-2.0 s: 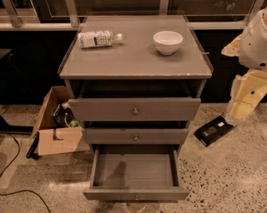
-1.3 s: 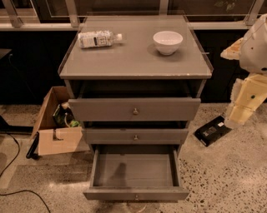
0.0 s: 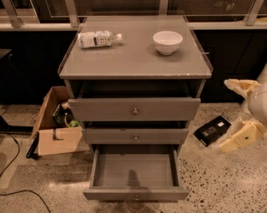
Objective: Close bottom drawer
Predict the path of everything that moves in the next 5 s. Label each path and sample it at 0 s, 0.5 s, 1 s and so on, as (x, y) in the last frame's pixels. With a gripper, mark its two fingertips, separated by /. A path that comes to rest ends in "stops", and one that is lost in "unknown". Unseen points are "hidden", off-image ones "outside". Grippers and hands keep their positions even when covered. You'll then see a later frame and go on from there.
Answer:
robot gripper with yellow fingers: (225, 82)/(217, 150) (222, 79)/(215, 148) (218, 91)/(213, 158) (217, 110)/(211, 174) (222, 126)/(211, 187) (223, 135)/(212, 195) (219, 138)/(209, 198) (217, 139)/(208, 199) (212, 151)/(201, 207) (204, 164)/(195, 211) (203, 171)/(193, 211)

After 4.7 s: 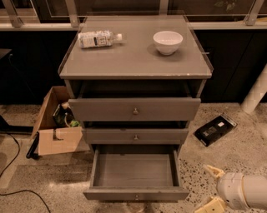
robot gripper with yellow fingers: (204, 166)/(194, 211) (202, 173)/(193, 211) (200, 179)/(191, 211) (199, 181)/(190, 211) (193, 188)/(186, 211) (184, 197)/(183, 211) (177, 204)/(178, 209) (173, 207)/(174, 210) (170, 211)/(171, 211) (168, 211)/(169, 211) (165, 211)/(166, 211)

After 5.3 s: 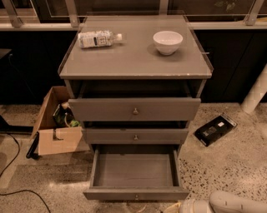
gray wooden drawer with knob: (136, 172) (136, 172) (136, 172) (136, 172) (136, 172) (136, 172) (136, 172) (136, 168) (136, 164) (136, 161) (136, 161)
robot gripper with yellow fingers: (163, 211)/(164, 211) (161, 209)/(162, 211) (160, 208)/(161, 211) (160, 207)/(161, 211) (159, 207)/(161, 211) (158, 204)/(159, 208) (156, 202)/(158, 205) (155, 197)/(156, 200) (154, 191)/(155, 194) (152, 184)/(153, 187) (152, 181)/(153, 183)

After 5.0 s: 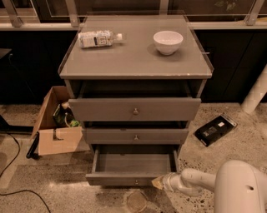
gray wooden drawer with knob: (136, 161) (136, 156) (136, 151) (136, 151) (136, 151) (136, 149) (136, 146) stops
robot gripper with yellow fingers: (152, 181)/(153, 183) (153, 175)/(154, 178) (154, 170)/(155, 172) (153, 170)/(155, 173) (154, 168)/(155, 171) (153, 164)/(155, 167) (153, 160)/(154, 163) (152, 160)/(154, 162) (152, 163)/(154, 165) stops

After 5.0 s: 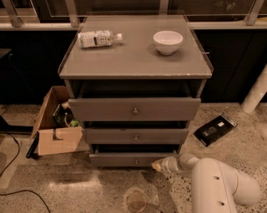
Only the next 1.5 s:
robot gripper with yellow fingers: (153, 162)/(152, 166) (159, 160)/(147, 170) (164, 156)/(146, 173) (167, 161)/(148, 178)

